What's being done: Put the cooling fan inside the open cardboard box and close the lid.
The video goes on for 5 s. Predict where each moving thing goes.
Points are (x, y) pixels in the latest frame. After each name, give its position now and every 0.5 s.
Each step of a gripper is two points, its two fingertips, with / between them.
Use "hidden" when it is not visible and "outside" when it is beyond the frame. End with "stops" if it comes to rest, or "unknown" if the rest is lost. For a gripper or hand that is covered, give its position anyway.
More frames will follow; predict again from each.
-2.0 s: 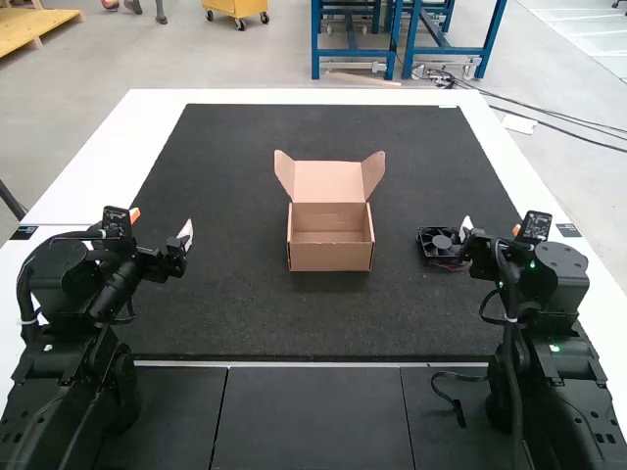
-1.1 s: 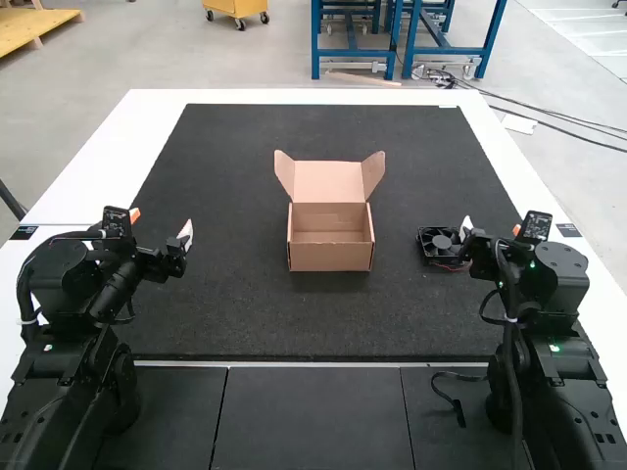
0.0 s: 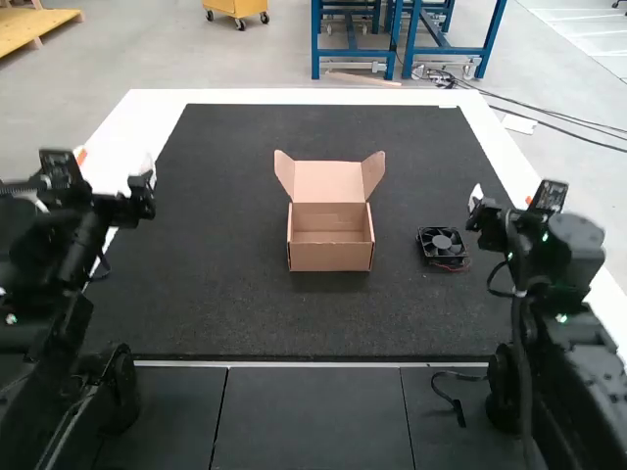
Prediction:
left gripper: (150, 154)/(85, 150) (164, 151)/(102, 148) (217, 174)/(160, 168) (264, 168)/(210, 160) (280, 179)/(229, 165) (279, 182)/(228, 168) (277, 185)/(226, 170) (276, 187)/(225, 172) (275, 188)/(224, 173) (273, 188)/(223, 173) (270, 198)/(222, 181)
right gripper: (478, 184)/(528, 198) (475, 183)/(525, 194) (480, 174)/(526, 186) (472, 195)/(523, 201) (463, 221)/(511, 223) (461, 228)/(507, 229) (458, 234)/(503, 235) (456, 240)/(498, 241) (458, 243)/(490, 245) (460, 244)/(472, 245) (460, 241)/(468, 242)

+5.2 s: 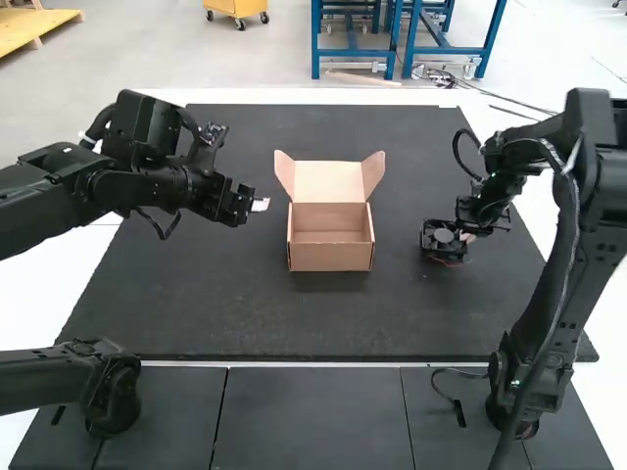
black cooling fan: (444, 241) (448, 218) (395, 219) (348, 225) (329, 220) (326, 213) (328, 213) (330, 215) (331, 223) (331, 234) (331, 242)
left gripper: (269, 203)/(221, 184) (259, 222)/(210, 200) (255, 227)/(214, 204) (255, 227)/(215, 204) (248, 235)/(209, 207) (243, 240)/(204, 210) (241, 241)/(201, 210) (240, 240)/(200, 209) (243, 234)/(202, 204) (245, 230)/(205, 200) (252, 227)/(212, 198)
right gripper: (460, 239)/(467, 240) (467, 218)/(474, 220) (412, 215)/(419, 217) (368, 222)/(375, 223) (347, 216)/(354, 217) (343, 208)/(350, 210) (345, 209)/(352, 211) (347, 211)/(354, 213) (347, 219)/(355, 222) (341, 218)/(356, 222) (327, 200)/(360, 206)

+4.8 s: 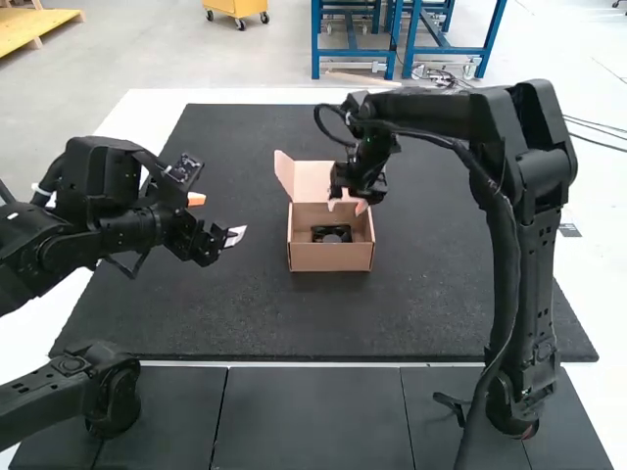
left gripper: (246, 228)/(206, 198) (261, 224)/(221, 198) (270, 203)/(246, 188) (261, 174)/(254, 170) (264, 168)/(261, 165) (267, 162)/(264, 159) (267, 160)/(264, 157) (268, 159)/(265, 156) (272, 160)/(269, 157) (278, 158)/(275, 155) (285, 162)/(283, 159)
right gripper: (330, 210)/(357, 214) (323, 185)/(365, 193) (349, 174)/(372, 185) (360, 164)/(368, 170) (359, 155)/(363, 159) (359, 156)/(362, 159) (363, 154)/(366, 157) (364, 157)/(367, 160) (368, 155)/(371, 158) stops

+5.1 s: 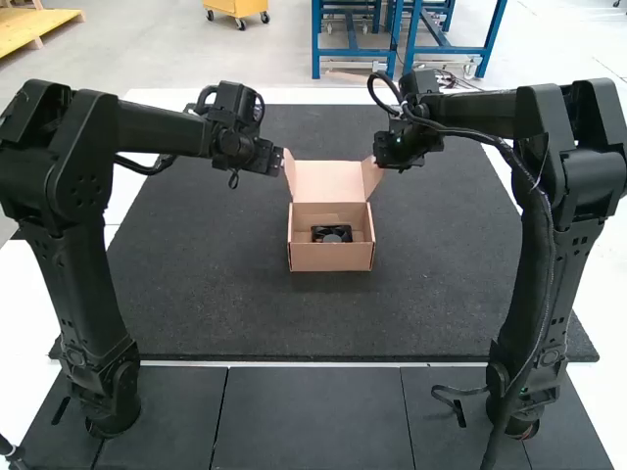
left gripper: (286, 164)/(284, 161) (289, 168)/(287, 165) (290, 167)/(288, 164) (289, 163)/(287, 160) (288, 166)/(286, 163) (287, 169)/(285, 166) (293, 178)/(291, 175) (294, 183)/(292, 180) (291, 187)/(289, 184) stops
right gripper: (371, 158)/(374, 161) (372, 158)/(375, 161) (370, 160)/(373, 163) (366, 164)/(369, 167) (368, 170)/(370, 173) (370, 177)/(372, 180) (371, 183)/(372, 186) (368, 187)/(370, 190) (365, 188)/(367, 191) stops

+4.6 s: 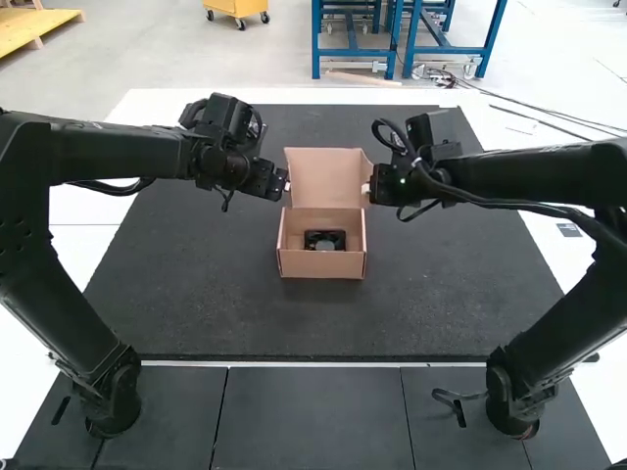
brown cardboard box: (324, 213) (324, 214) (324, 214) (324, 214) (324, 214) (323, 219) (323, 223) (323, 226) stops
left gripper: (291, 188)/(289, 185) (290, 188)/(288, 185) (289, 187)/(287, 184) (289, 193)/(287, 190) (288, 199)/(286, 196) (286, 202)/(284, 199) (286, 213)/(285, 210) (287, 222)/(287, 219) (281, 223)/(281, 219) (276, 223)/(276, 219) (274, 211)/(274, 208)
right gripper: (362, 187)/(363, 190) (362, 188)/(364, 191) (362, 190)/(364, 193) (362, 196)/(364, 199) (361, 204)/(363, 207) (358, 213)/(360, 216) (359, 222)/(361, 225) (358, 230)/(360, 233) (353, 231)/(355, 234) stops

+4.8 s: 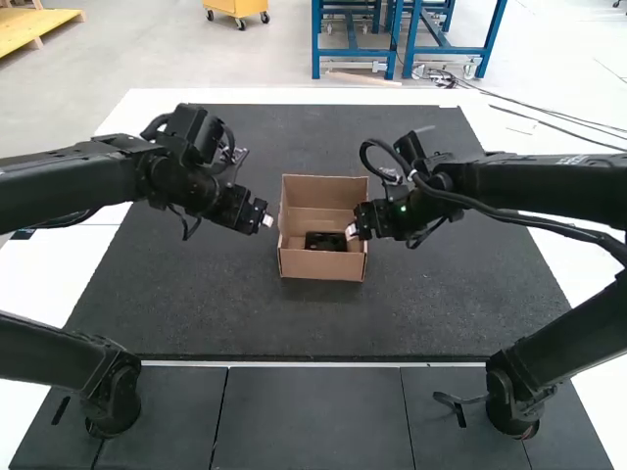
brown cardboard box: (323, 228) (323, 228) (323, 228) (323, 228) (323, 228) (323, 228) (323, 235) (322, 242) stops
left gripper: (272, 223)/(272, 219) (276, 193)/(276, 190) (281, 164)/(280, 161) (292, 150)/(291, 147) (301, 158)/(301, 155) (306, 168)/(306, 165) (303, 185)/(303, 181) (297, 204)/(297, 200) (296, 215)/(296, 212) (293, 228)/(293, 225) (296, 240)/(296, 237)
right gripper: (346, 232)/(348, 236) (355, 228)/(357, 232) (365, 223)/(367, 227) (367, 213)/(369, 217) (366, 203)/(368, 207) (363, 193)/(365, 197) (362, 190)/(364, 194) (360, 189)/(362, 193) (359, 189)/(361, 193) (359, 189)/(361, 193) (360, 181)/(362, 185)

